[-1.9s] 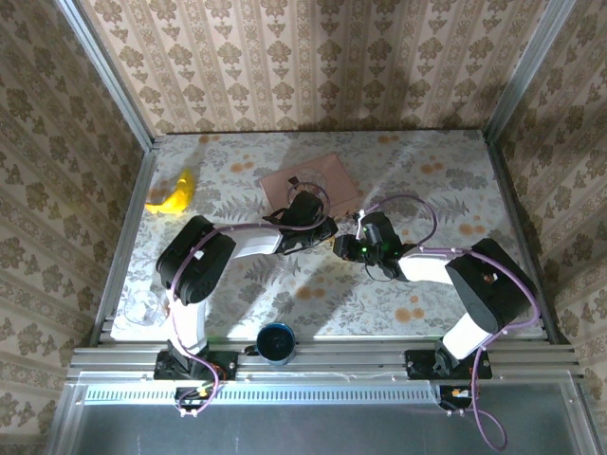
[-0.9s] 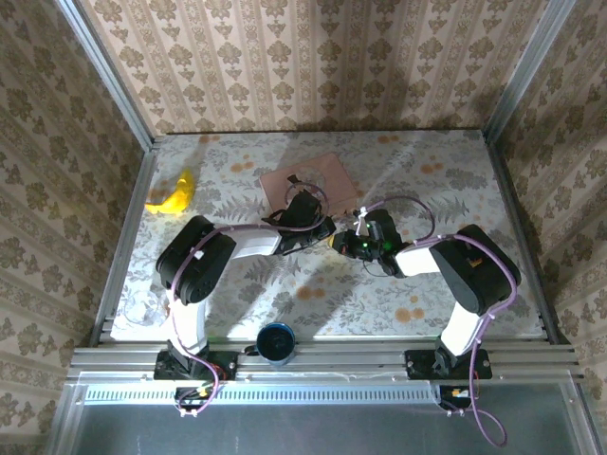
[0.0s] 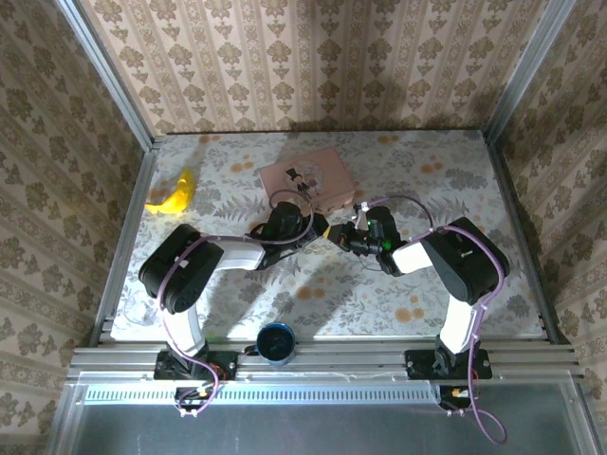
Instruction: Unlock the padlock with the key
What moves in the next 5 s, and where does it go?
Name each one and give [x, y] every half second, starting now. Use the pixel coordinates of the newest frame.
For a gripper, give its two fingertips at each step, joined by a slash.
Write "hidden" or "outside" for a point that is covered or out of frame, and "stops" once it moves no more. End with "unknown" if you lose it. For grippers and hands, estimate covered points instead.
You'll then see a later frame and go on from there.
robot's right gripper: [327, 233]/[327, 233] [325, 232]/[325, 232] [325, 229]/[326, 229] [328, 227]/[334, 230] [331, 239]/[338, 238] [325, 238]/[332, 236] [323, 239]/[332, 236] [325, 236]/[332, 232] [324, 230]/[326, 229] stops

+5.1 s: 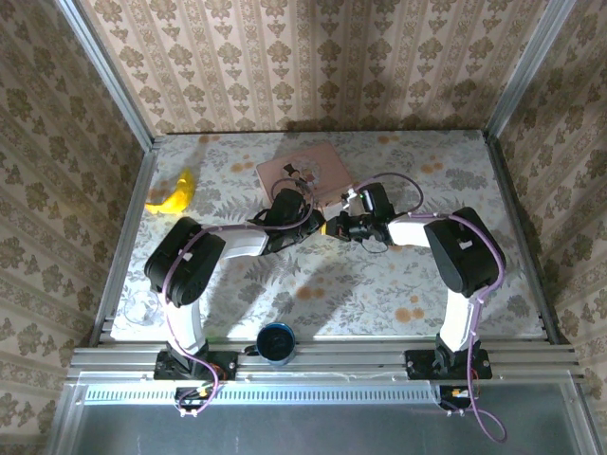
robot's left gripper: [322, 222]/[324, 220] [322, 222]/[323, 221] [328, 231]/[329, 230] [328, 234]/[329, 233] [328, 234]/[329, 233] [327, 234]/[328, 233] [327, 234]/[328, 233] [325, 234]/[326, 233] [324, 231]/[325, 230] [323, 232]/[324, 231] [321, 239]/[328, 233]
robot's right gripper: [325, 231]/[325, 231] [325, 230]/[325, 230] [332, 240]/[333, 240] [338, 232]/[343, 236] [333, 243]/[341, 243] [331, 244]/[338, 242] [330, 244]/[337, 241] [330, 241]/[332, 240] [331, 237]/[332, 237] [329, 238]/[329, 238] [329, 233]/[329, 233]

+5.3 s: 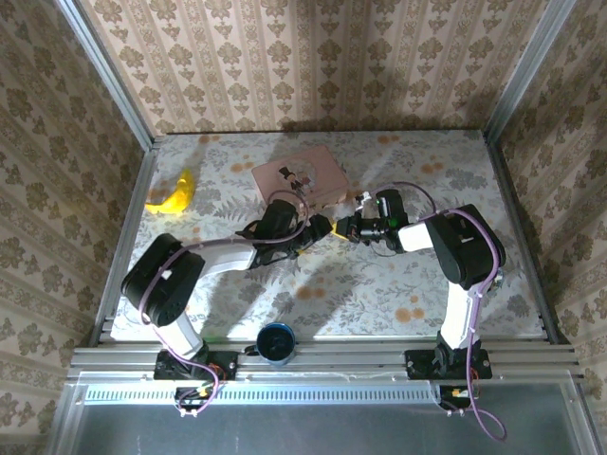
small metal key: hidden [327, 235] [326, 235] [326, 235] [326, 235] [326, 235] [325, 236] [324, 236] [321, 237] [318, 239] [315, 242]
robot's left gripper: [310, 244]/[330, 229] [294, 227]/[318, 216] [258, 214]/[286, 205] [235, 205]/[264, 194] [245, 206]/[271, 197] [248, 208]/[271, 201] [252, 207]/[272, 201] [253, 207]/[272, 201] [254, 206]/[273, 200] [254, 205]/[274, 200] [259, 212]/[287, 208]
robot's right gripper: [333, 230]/[333, 230] [333, 229]/[338, 231] [334, 220]/[341, 221] [328, 208]/[335, 209] [322, 218]/[328, 219] [317, 217]/[323, 218] [316, 216]/[321, 216] [316, 215]/[320, 215] [315, 214]/[315, 214] [314, 214]/[314, 214] [317, 225]/[317, 225]

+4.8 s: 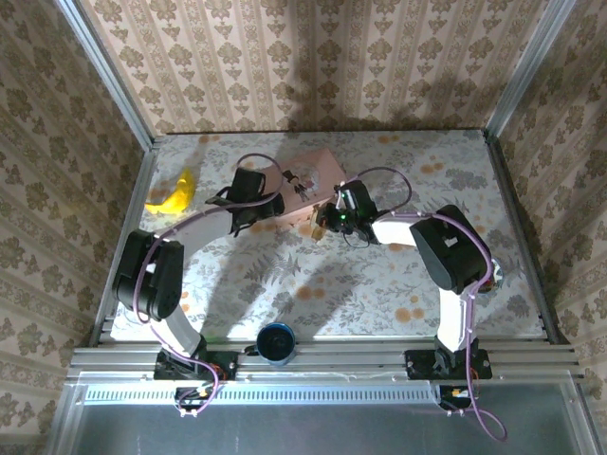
robot's right gripper: [317, 219]/[317, 219] [318, 225]/[318, 225] [318, 225]/[318, 225] [318, 223]/[318, 223] [319, 222]/[319, 222] [320, 222]/[320, 222] [324, 220]/[324, 220] [327, 218]/[327, 218] [330, 219]/[333, 222] [324, 220]/[329, 225] [322, 224]/[326, 228]

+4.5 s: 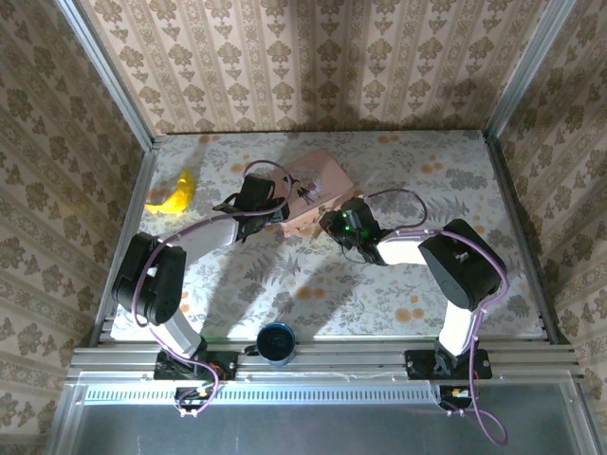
brass padlock: [319, 227] [319, 228] [319, 228] [319, 228] [319, 227] [319, 226] [323, 223] [329, 220] [335, 218] [340, 217] [345, 223]
small metal key: [312, 240] [312, 241] [312, 240] [312, 240] [312, 239] [312, 238] [315, 235] [320, 231] [326, 229] [331, 228] [337, 237]
robot's left gripper: [267, 211]/[282, 208] [267, 211]/[282, 209] [267, 212]/[282, 209] [267, 211]/[283, 209] [267, 211]/[283, 209] [267, 211]/[283, 208] [270, 212]/[283, 208] [271, 212]/[284, 208] [272, 212]/[284, 208] [263, 209]/[274, 204] [248, 208]/[263, 203]
robot's right gripper: [324, 220]/[329, 225] [322, 224]/[326, 228] [320, 221]/[324, 224] [321, 221]/[322, 223] [323, 221]/[323, 221] [323, 220]/[323, 220] [327, 218]/[327, 218] [341, 210]/[341, 210] [342, 212]/[342, 212] [345, 212]/[345, 212] [348, 219]/[348, 219]

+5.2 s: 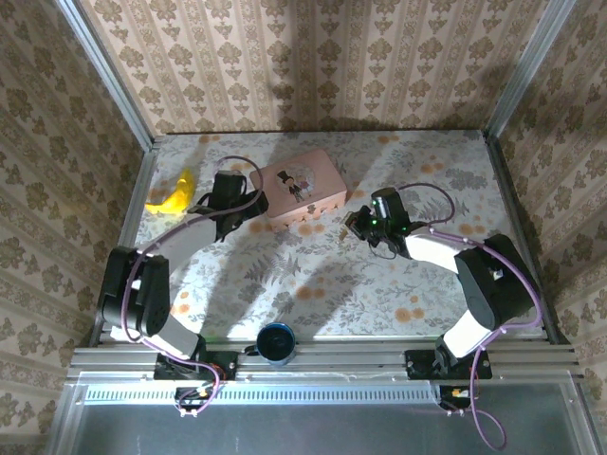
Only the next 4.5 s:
pink tin box: [299, 189] [299, 189] [299, 189] [299, 189] [299, 189] [299, 189] [299, 189] [299, 189] [304, 192] [315, 199]
brass padlock: [347, 226] [349, 231] [382, 228] [395, 228] [384, 229] stops
small metal key: [340, 241] [344, 247] [381, 242] [396, 243] [387, 244] stops
robot's left gripper: [242, 208]/[261, 201] [229, 215]/[258, 203] [222, 216]/[250, 202] [224, 218]/[252, 205] [228, 219]/[255, 205] [230, 220]/[257, 206] [237, 211]/[260, 198] [247, 203]/[264, 193] [262, 195]/[272, 190] [276, 197]/[286, 193]
robot's right gripper: [348, 223]/[348, 223] [349, 228]/[349, 228] [384, 222]/[384, 222] [396, 222]/[396, 222] [383, 223]/[385, 223] [369, 228]/[374, 228] [356, 196]/[370, 197] [334, 174]/[349, 177] [338, 186]/[348, 189] [352, 203]/[363, 207]

